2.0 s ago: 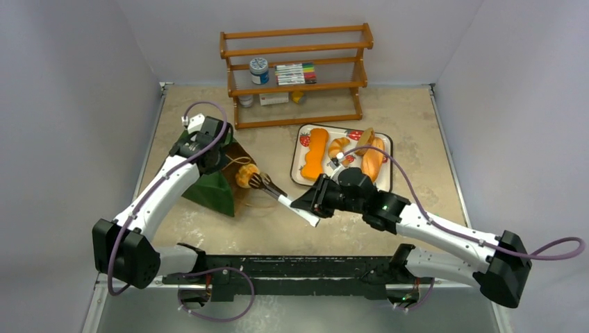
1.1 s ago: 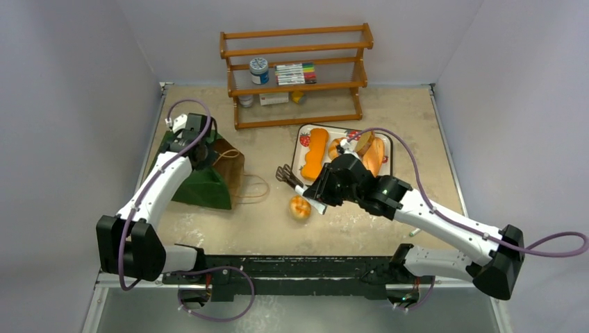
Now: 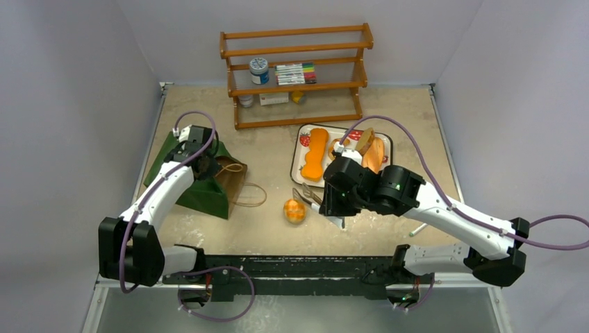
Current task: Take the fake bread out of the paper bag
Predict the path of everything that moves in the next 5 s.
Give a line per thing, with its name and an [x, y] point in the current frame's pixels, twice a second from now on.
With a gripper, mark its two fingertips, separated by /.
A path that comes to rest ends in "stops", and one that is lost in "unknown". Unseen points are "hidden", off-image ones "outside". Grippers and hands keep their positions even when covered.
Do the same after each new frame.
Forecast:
green paper bag: [196, 177] [197, 177] [197, 178] [197, 179] [197, 180] [197, 180] [197, 181] [197, 181] [195, 181] [188, 182] [172, 184]
round bread bun: [294, 211] [294, 211] [294, 211] [294, 215] [294, 220] [294, 220] [294, 220] [293, 220] [279, 220] [251, 215] [246, 209]
metal tongs: [318, 207] [318, 216] [320, 228] [331, 254] [339, 255] [339, 255] [336, 254] [325, 252] [299, 247] [270, 226] [269, 197]
robot's left gripper: [212, 173]/[213, 172] [212, 173]/[213, 172] [213, 174]/[214, 173] [214, 177]/[215, 177] [214, 178]/[215, 177] [214, 178]/[215, 177] [214, 179]/[215, 178] [214, 179]/[215, 178] [215, 179]/[215, 179] [202, 179]/[202, 179] [191, 177]/[191, 176]
robot's right gripper: [322, 210]/[330, 210] [322, 217]/[332, 217] [321, 227]/[332, 226] [314, 230]/[327, 230] [322, 240]/[335, 240] [333, 250]/[347, 250] [332, 250]/[336, 249] [320, 245]/[325, 245] [297, 246]/[301, 246] [255, 215]/[259, 215] [261, 187]/[265, 185]

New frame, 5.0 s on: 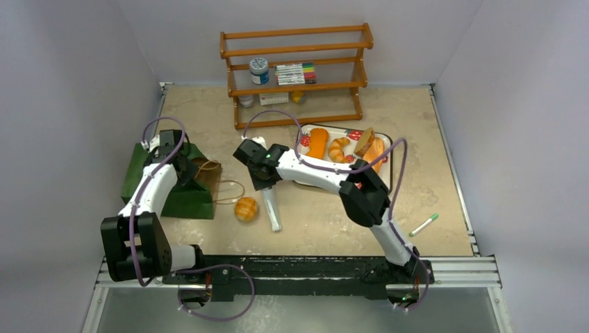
metal tongs: [269, 197] [275, 193] [282, 189] [282, 187] [283, 186] [283, 187] [282, 189] [285, 210] [287, 230] stops
robot's right gripper: [261, 187]/[265, 186] [270, 181]/[278, 176] [269, 177]/[283, 173] [273, 197]/[294, 193] [272, 196]/[290, 193] [280, 190]/[286, 189] [279, 194]/[288, 191] [289, 208]/[299, 203] [288, 223]/[298, 217] [288, 231]/[300, 224] [292, 239]/[306, 231]

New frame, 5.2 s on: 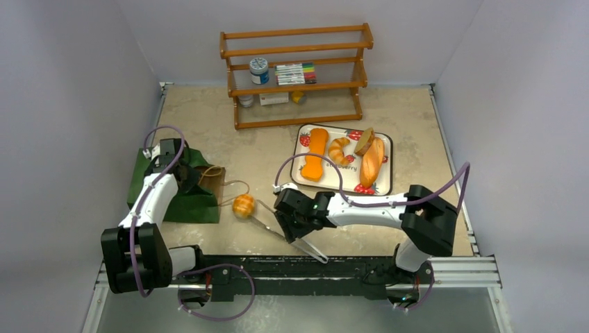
green paper bag: [176, 189] [176, 189] [176, 189] [176, 189] [176, 188] [177, 187] [178, 186] [180, 185] [187, 183] [195, 180] [199, 179]
round bread bun: [243, 205] [244, 202] [246, 200] [246, 200] [246, 200] [246, 200] [245, 200] [246, 196] [249, 191] [252, 185] [253, 181]
metal tongs: [288, 232] [291, 231] [294, 230] [293, 231] [293, 232] [292, 233] [288, 236] [283, 234] [285, 225] [287, 216] [288, 209]
robot's left gripper: [196, 183]/[196, 182] [196, 183]/[196, 182] [196, 183]/[196, 182] [196, 182]/[197, 181] [197, 182]/[197, 181] [198, 181]/[199, 181] [198, 180]/[198, 180] [201, 179]/[201, 179] [216, 178]/[216, 178] [220, 177]/[221, 177] [223, 177]/[224, 177]
robot's right gripper: [289, 237]/[301, 230] [291, 235]/[303, 228] [303, 230]/[304, 229] [293, 224]/[296, 223] [295, 228]/[297, 227] [296, 227]/[296, 227] [294, 234]/[294, 233] [288, 225]/[288, 225] [290, 217]/[290, 216] [291, 211]/[292, 211] [291, 204]/[291, 204]

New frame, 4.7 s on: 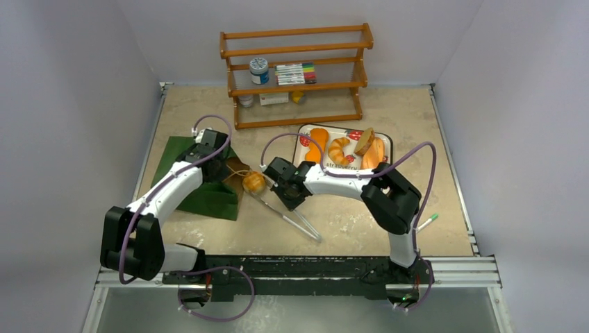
round bread bun: [254, 182] [255, 181] [257, 181] [257, 181] [258, 181] [257, 181] [257, 181] [258, 182] [262, 183] [278, 179] [296, 168]
metal tongs: [288, 212] [289, 210] [290, 211] [290, 211] [290, 211] [290, 211] [289, 212] [291, 213] [296, 214] [307, 209] [320, 201]
robot's right gripper: [292, 207]/[292, 207] [289, 203]/[290, 201] [281, 199]/[287, 194] [284, 194]/[298, 184] [293, 210]/[307, 199] [292, 223]/[305, 212] [290, 225]/[303, 213] [291, 220]/[296, 215] [297, 220]/[302, 216] [305, 215]/[312, 211] [315, 204]/[323, 201]

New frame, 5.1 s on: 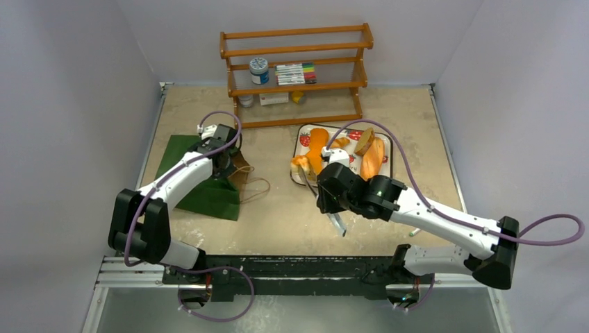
round bread bun: [300, 166] [316, 168] [333, 171] stops
metal tongs: [322, 200] [330, 203] [337, 207] [337, 213] [335, 215] [336, 215] [338, 215] [339, 215] [339, 214] [333, 213] [323, 218]
robot's right gripper: [319, 202]/[327, 200] [333, 207]/[341, 207] [335, 209]/[342, 210] [331, 215]/[344, 217] [331, 216]/[345, 219] [328, 220]/[343, 222] [330, 225]/[341, 227] [332, 224]/[344, 226] [334, 223]/[346, 226] [327, 210]/[340, 213] [330, 214]/[344, 217]

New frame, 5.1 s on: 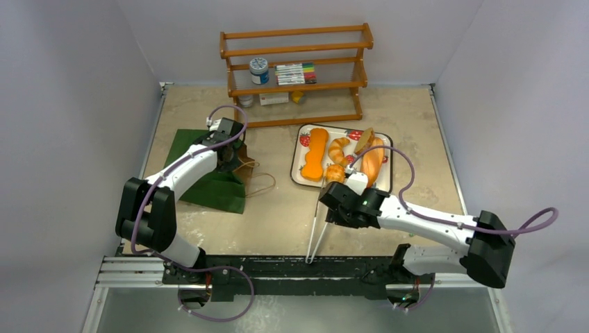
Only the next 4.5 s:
green paper bag: [207, 171] [207, 171] [207, 171] [212, 171] [221, 171] [219, 173] [219, 174] stops
metal tongs: [322, 219] [323, 219] [324, 220] [311, 216] [285, 208] [267, 211] [262, 214] [261, 221] stops
robot's left gripper: [229, 168]/[230, 168] [229, 169]/[230, 169] [230, 169]/[230, 168] [232, 169]/[233, 169] [235, 171]/[236, 171] [237, 176]/[238, 176] [235, 175]/[236, 175] [238, 173]/[239, 173] [237, 173]/[238, 172] [236, 180]/[236, 180]
robot's right gripper: [331, 216]/[344, 219] [325, 220]/[330, 221] [334, 220]/[334, 220] [314, 208]/[314, 208] [289, 202]/[289, 202] [271, 207]/[271, 206] [268, 213]/[268, 213] [264, 217]/[265, 217] [258, 212]/[267, 206] [263, 217]/[275, 210]

